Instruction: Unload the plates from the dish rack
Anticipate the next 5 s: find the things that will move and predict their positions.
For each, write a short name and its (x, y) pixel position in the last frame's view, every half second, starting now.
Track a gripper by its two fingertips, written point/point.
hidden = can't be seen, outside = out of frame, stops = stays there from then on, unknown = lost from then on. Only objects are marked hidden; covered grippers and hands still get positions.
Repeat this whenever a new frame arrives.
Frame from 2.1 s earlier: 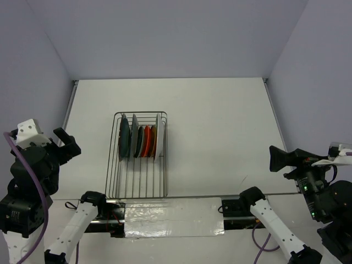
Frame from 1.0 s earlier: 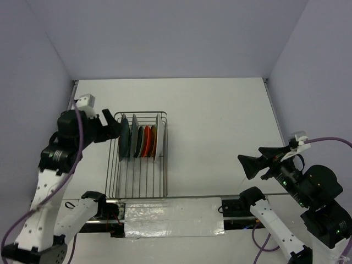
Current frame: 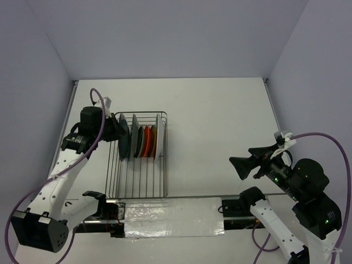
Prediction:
large dark teal plate: (124, 137) (122, 137) (107, 115) (127, 100) (159, 86) (194, 106) (192, 111) (194, 106) (194, 115) (197, 118) (203, 118)
robot's left gripper: (123, 132)/(125, 131) (121, 130)/(123, 130) (110, 110)/(112, 110) (122, 100)/(124, 100) (154, 76)/(154, 78) (186, 104)/(186, 107) (184, 112)/(185, 114) (194, 113)/(195, 116) (199, 133)/(199, 136) (202, 137)/(202, 139) (206, 134)/(206, 138)
robot's right gripper: (229, 155)/(247, 147) (230, 154)/(248, 146) (229, 151)/(247, 144) (223, 131)/(240, 129) (213, 106)/(228, 110) (240, 107)/(257, 109) (230, 89)/(242, 100) (227, 79)/(236, 94) (221, 99)/(232, 111) (214, 111)/(221, 120) (218, 110)/(218, 111)

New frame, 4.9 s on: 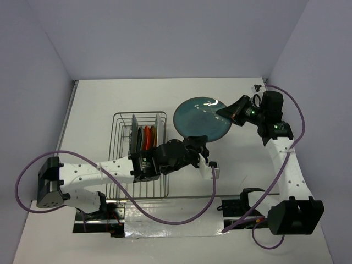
large dark teal plate: (202, 119) (208, 114) (218, 115) (217, 115) (215, 115) stops
white plate with blue floral rim: (134, 137) (134, 137) (134, 137) (134, 137) (134, 137) (134, 137) (134, 137) (134, 137) (133, 136) (131, 126) (137, 104)
robot's left gripper: (206, 136)/(206, 138) (202, 111)/(206, 133) (163, 99)/(179, 119) (108, 109)/(132, 112) (97, 121)/(121, 121) (105, 118)/(128, 119) (125, 127)/(141, 127) (135, 136)/(137, 136) (135, 135)/(138, 136) (135, 128)/(138, 128) (130, 109)/(133, 111)
robot's right gripper: (217, 112)/(218, 112) (225, 111)/(226, 113) (240, 114)/(240, 115) (233, 116)/(233, 117) (228, 106)/(232, 115) (233, 116)/(243, 130) (220, 109)/(237, 118) (218, 120)/(237, 126) (219, 123)/(237, 128) (220, 123)/(238, 129) (207, 114)/(224, 118)

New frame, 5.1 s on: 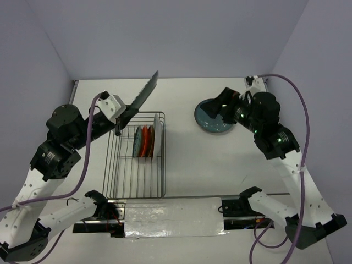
white plate with blue floral rim: (140, 98) (173, 107) (179, 118) (179, 121) (180, 124) (187, 121) (194, 124) (198, 121) (197, 112) (202, 108) (223, 97)
robot's left gripper: (136, 106)/(138, 109) (157, 120)/(157, 124) (164, 128)/(164, 133) (166, 133)/(165, 138) (168, 135)/(167, 140) (178, 134)/(178, 139) (187, 142)/(186, 146) (187, 136)/(186, 139) (182, 129)/(182, 132) (172, 108)/(176, 130) (116, 88)/(140, 102)
robot's right gripper: (202, 104)/(216, 108) (207, 89)/(212, 102) (207, 95)/(207, 109) (199, 113)/(199, 116) (199, 111)/(199, 114) (207, 102)/(207, 106) (214, 107)/(214, 108) (213, 107)/(217, 111) (210, 117)/(211, 118) (217, 110)/(217, 112) (234, 104)/(234, 106)

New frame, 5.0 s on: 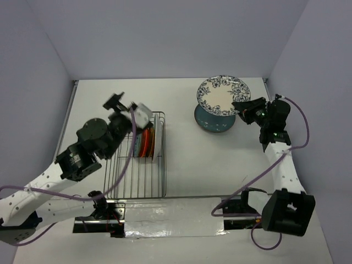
white plate with blue floral rim: (223, 96) (222, 110) (218, 114) (215, 114) (214, 114) stops
robot's left gripper: (123, 92)/(145, 109) (102, 99)/(124, 99) (88, 103)/(112, 100) (77, 123)/(100, 118) (79, 135)/(102, 130) (81, 135)/(104, 130) (98, 124)/(119, 121) (143, 125)/(157, 123) (154, 134)/(164, 134) (157, 134)/(160, 134) (156, 131)/(159, 131)
robot's right gripper: (234, 102)/(234, 105) (231, 114)/(232, 116) (227, 115)/(229, 119) (219, 114)/(228, 124) (220, 113)/(233, 122) (214, 117)/(231, 122) (213, 112)/(232, 117) (214, 122)/(233, 125) (217, 130)/(236, 132) stops

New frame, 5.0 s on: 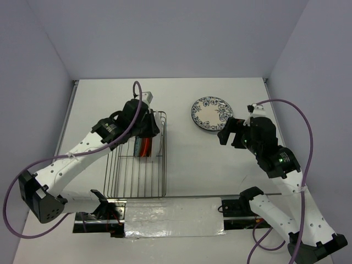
red plate with teal flower: (156, 134) (161, 122) (170, 100) (171, 114) (168, 109) (171, 115) (174, 122) (174, 125) (202, 119) (214, 115) (212, 113)
robot's left gripper: (156, 130)/(159, 130) (160, 118)/(163, 118) (171, 97)/(173, 100) (178, 127)/(179, 130) (174, 127)/(176, 129) (177, 134)/(178, 136) (182, 141)/(182, 143) (183, 144)/(184, 146) (173, 134)/(178, 151) (84, 88)/(113, 90) (87, 92)/(114, 93)
robot's right gripper: (218, 133)/(237, 135) (220, 130)/(239, 133) (225, 120)/(241, 126) (224, 115)/(238, 121) (212, 119)/(224, 125) (208, 114)/(218, 121) (200, 110)/(210, 115) (194, 115)/(194, 115) (214, 120)/(214, 120) (229, 115)/(229, 116) (227, 112)/(227, 112)

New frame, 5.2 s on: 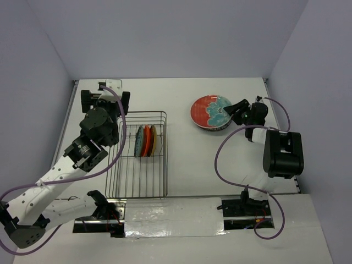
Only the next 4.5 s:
small yellow patterned plate: (153, 141) (153, 141) (153, 141) (153, 141) (153, 141) (153, 140) (154, 135) (154, 130) (180, 127) (199, 147)
robot's left gripper: (90, 93)/(117, 93) (98, 94)/(124, 97) (118, 101)/(141, 106) (95, 129)/(118, 125) (80, 144)/(103, 138) (80, 144)/(102, 137) (81, 143)/(104, 136) (82, 143)/(105, 136) stops
robot's right gripper: (225, 107)/(229, 113) (219, 112)/(228, 119) (223, 113)/(237, 120) (178, 115)/(194, 115) (148, 130)/(158, 128) (152, 136)/(160, 134) (156, 136)/(158, 135) (159, 127)/(161, 127) (199, 120)/(200, 120) (213, 147)/(213, 147)

